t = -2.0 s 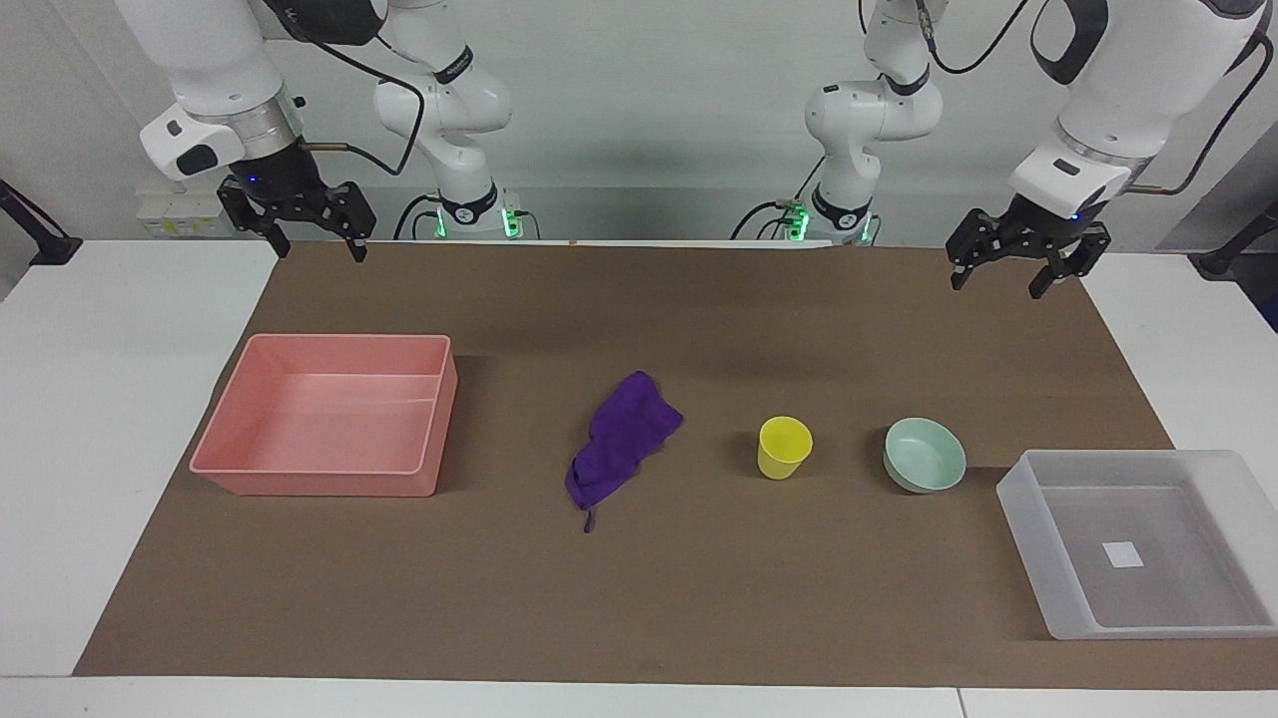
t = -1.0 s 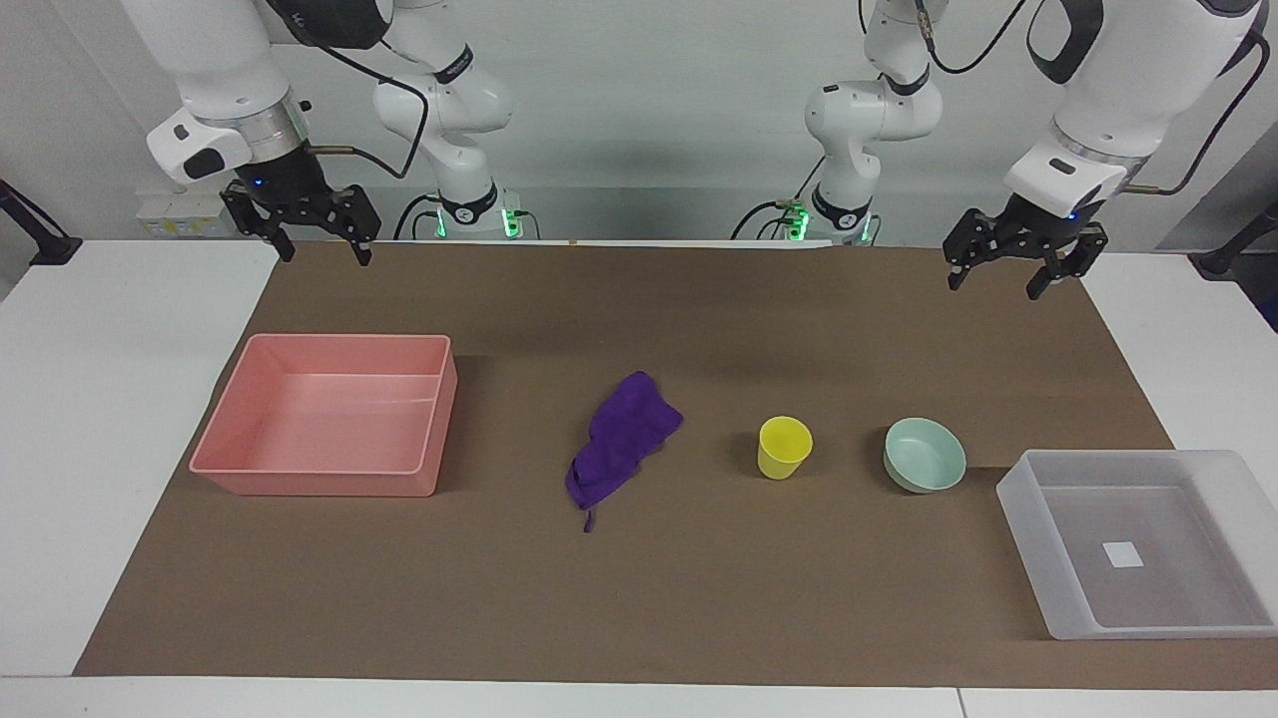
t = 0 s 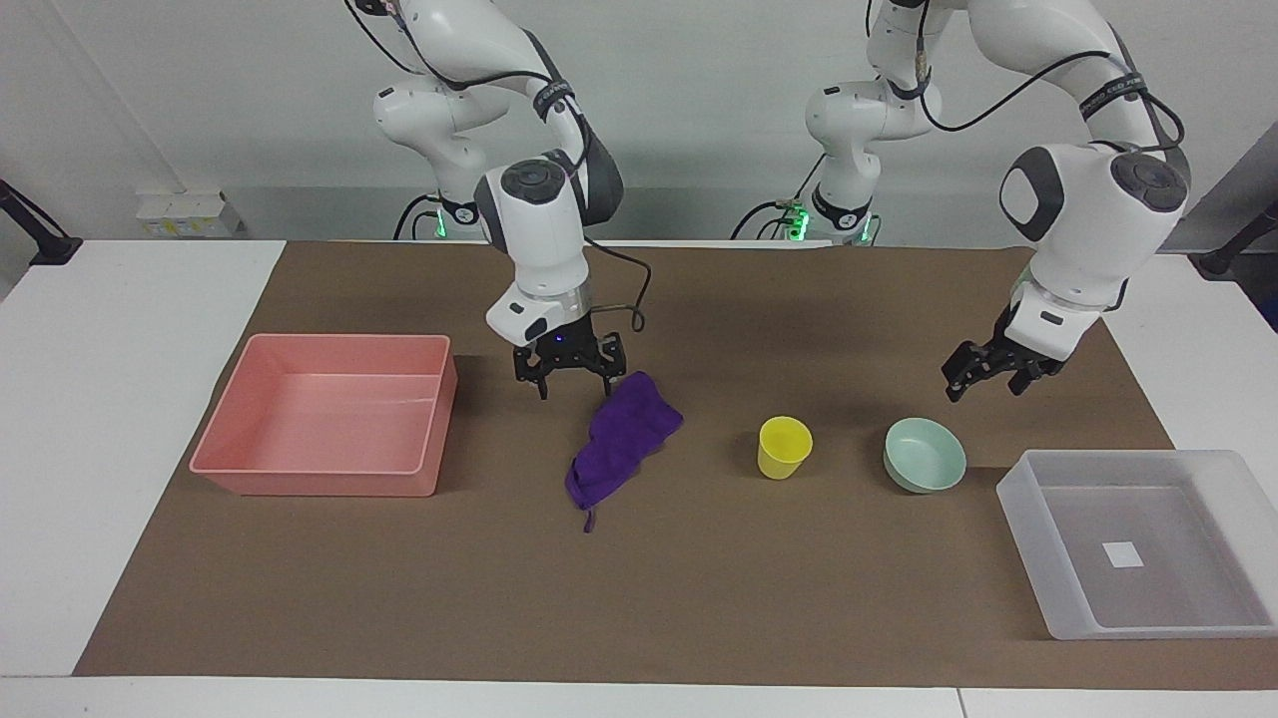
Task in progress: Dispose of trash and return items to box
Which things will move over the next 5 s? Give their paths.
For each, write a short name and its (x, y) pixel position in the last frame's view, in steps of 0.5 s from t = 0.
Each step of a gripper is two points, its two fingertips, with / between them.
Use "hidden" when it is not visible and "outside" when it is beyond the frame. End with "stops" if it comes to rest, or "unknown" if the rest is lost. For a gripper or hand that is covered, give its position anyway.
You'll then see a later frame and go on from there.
purple cloth: (623, 439) (623, 439) (619, 442) (597, 427) (555, 389) (401, 363) (318, 366) (340, 393) (349, 415) stops
pale green bowl: (925, 455) (925, 455) (925, 455) (919, 457) (930, 453) (1004, 468) (1120, 527) (1159, 542) (1142, 546) stops
robot's left gripper: (957, 396)/(1015, 390) (950, 428)/(993, 413) (934, 452)/(969, 433) (942, 449)/(947, 446) (967, 438)/(967, 437) (1050, 452)/(1051, 451) (1158, 515)/(1159, 515) (1186, 521)/(1187, 520) (1173, 527)/(1175, 526) (1170, 526)/(1199, 513) (1120, 478)/(1185, 474)
robot's right gripper: (544, 393)/(602, 391) (579, 425)/(633, 419) (597, 430)/(625, 427) (598, 407)/(602, 407) (528, 359)/(532, 359) (363, 332)/(367, 333) (308, 344)/(312, 344) (342, 378)/(346, 379) (333, 397)/(348, 400) (306, 371)/(364, 381) (290, 295)/(356, 304)

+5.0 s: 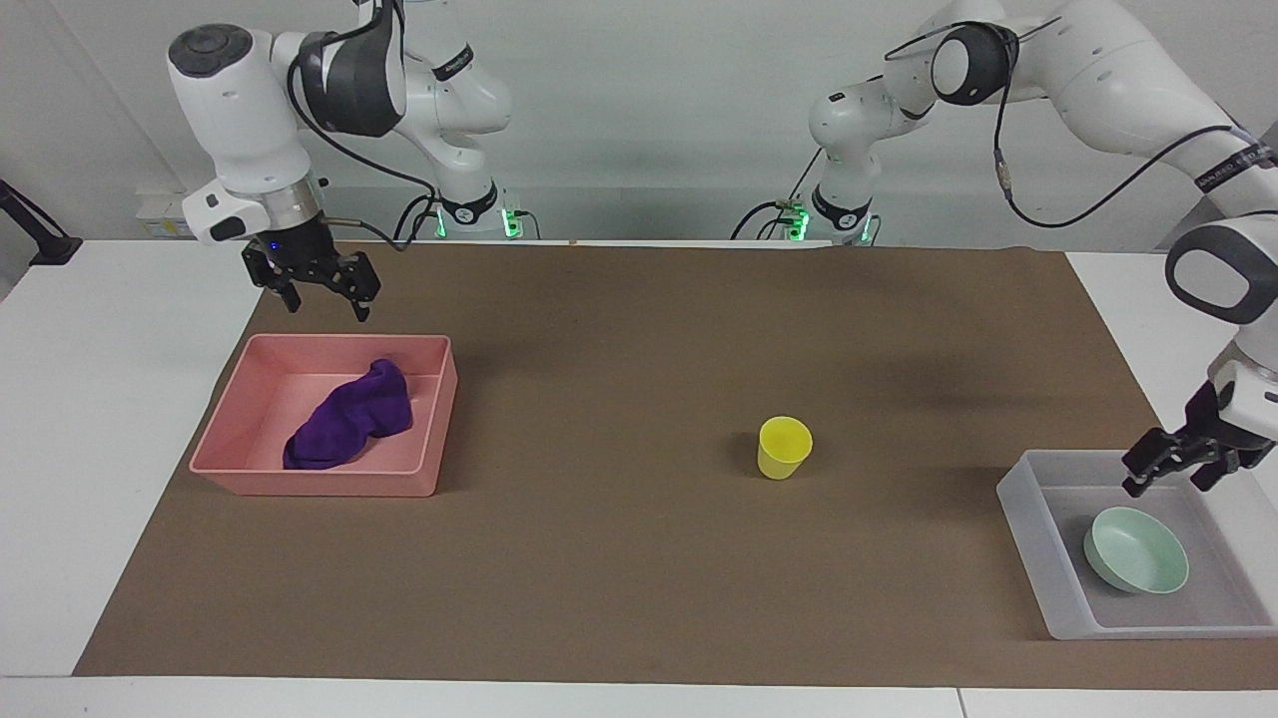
robot's left gripper: (1130, 485)/(1195, 479) (998, 383)/(1072, 391) (960, 297)/(1037, 308) (957, 274)/(1033, 287) (958, 271)/(1034, 284) (944, 286)/(1018, 296) (936, 299)/(1009, 307) (886, 341)/(955, 347) (834, 423)/(897, 427) (783, 446)/(841, 450) (798, 455)/(815, 457)
robot's right gripper: (294, 302)/(359, 311) (249, 230)/(319, 240) (254, 238)/(323, 248) (274, 242)/(344, 249) stops

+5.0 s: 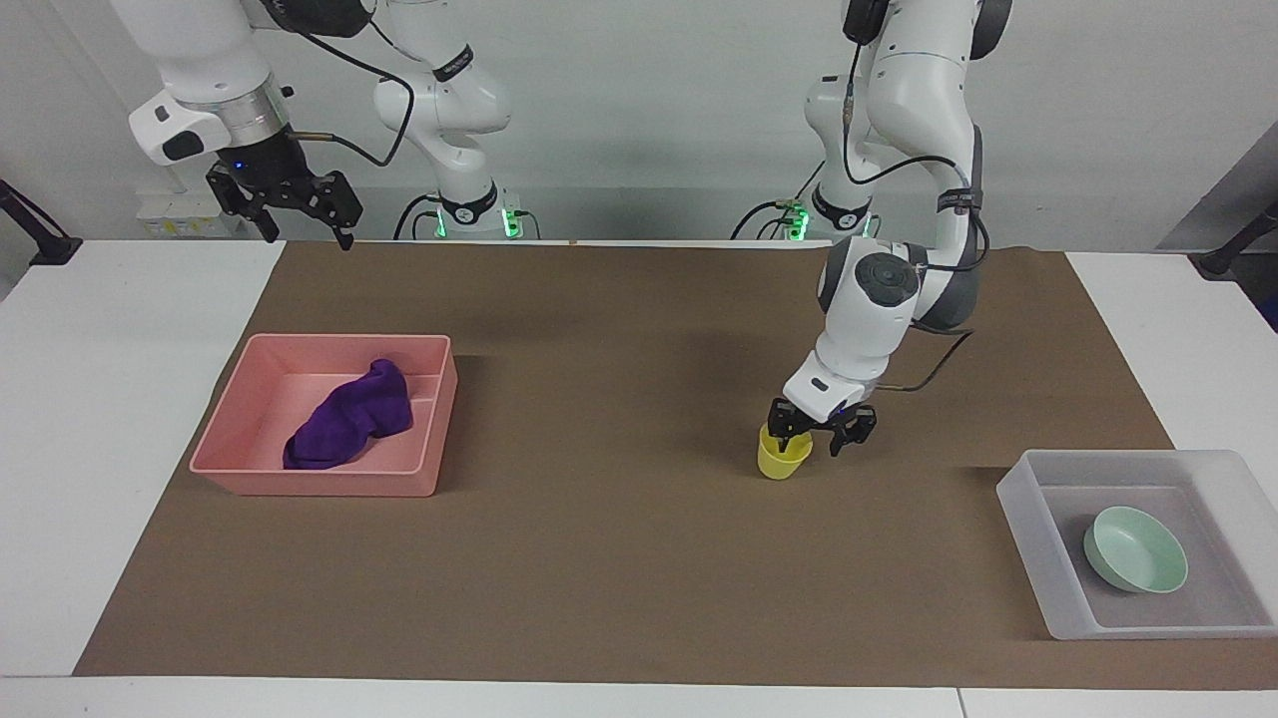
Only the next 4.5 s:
yellow cup: (785, 447) (849, 439) (1012, 462) (1168, 497) (1169, 515) (1160, 535) (1150, 543) stops
robot's left gripper: (795, 455)/(817, 457) (863, 443)/(865, 443) (1057, 463)/(1059, 462) (1190, 484)/(1191, 484) (1182, 521)/(1183, 520) (1164, 526)/(1166, 524) (1173, 509)/(1212, 491) (1076, 410)/(1141, 412) (959, 310)/(1030, 322) (978, 272)/(1054, 283)

